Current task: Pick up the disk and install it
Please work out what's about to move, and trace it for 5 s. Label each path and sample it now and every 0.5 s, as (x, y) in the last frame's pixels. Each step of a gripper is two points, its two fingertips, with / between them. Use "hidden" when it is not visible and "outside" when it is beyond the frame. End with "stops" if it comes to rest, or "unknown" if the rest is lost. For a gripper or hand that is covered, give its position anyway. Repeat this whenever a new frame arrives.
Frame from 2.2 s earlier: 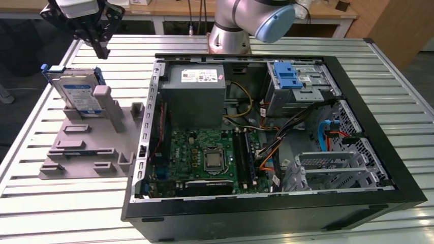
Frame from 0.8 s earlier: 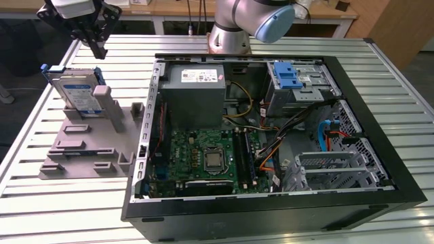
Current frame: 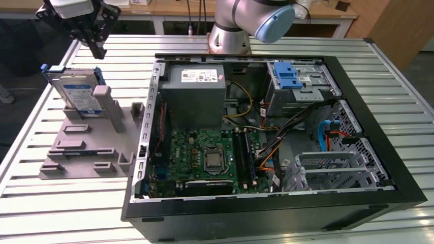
black robot gripper: (98, 58)/(102, 58) (97, 58)/(101, 58) (97, 58)/(101, 58) (96, 58)/(100, 58) (95, 58)/(99, 58) (94, 58)/(98, 58) (93, 58)/(97, 58) (92, 58)/(96, 58) (90, 58)/(94, 58) (87, 59)/(91, 59) (85, 59)/(89, 59)

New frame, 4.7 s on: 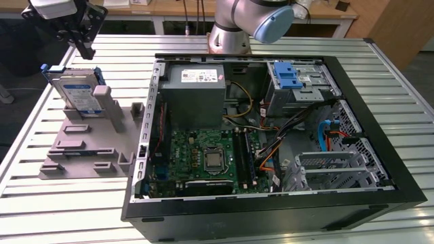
black robot gripper: (86, 59)/(90, 59) (84, 59)/(89, 59) (83, 59)/(87, 59) (80, 59)/(84, 59) (78, 59)/(82, 59) (76, 59)/(80, 59) (74, 59)/(78, 59) (68, 60)/(72, 60) (59, 60)/(63, 60) (52, 60)/(57, 60) (49, 60)/(53, 60)

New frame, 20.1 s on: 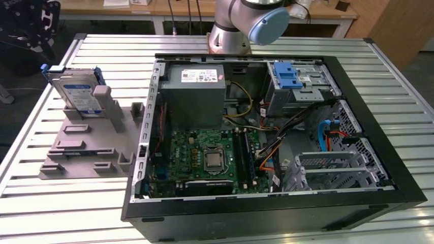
black robot gripper: (51, 61)/(54, 59) (51, 61)/(54, 59) (51, 61)/(54, 59) (51, 61)/(54, 59) (52, 61)/(54, 59) (52, 61)/(54, 59) (52, 61)/(54, 59) (51, 62)/(54, 60) (50, 65)/(53, 63) (49, 68)/(52, 66) (48, 71)/(50, 69)

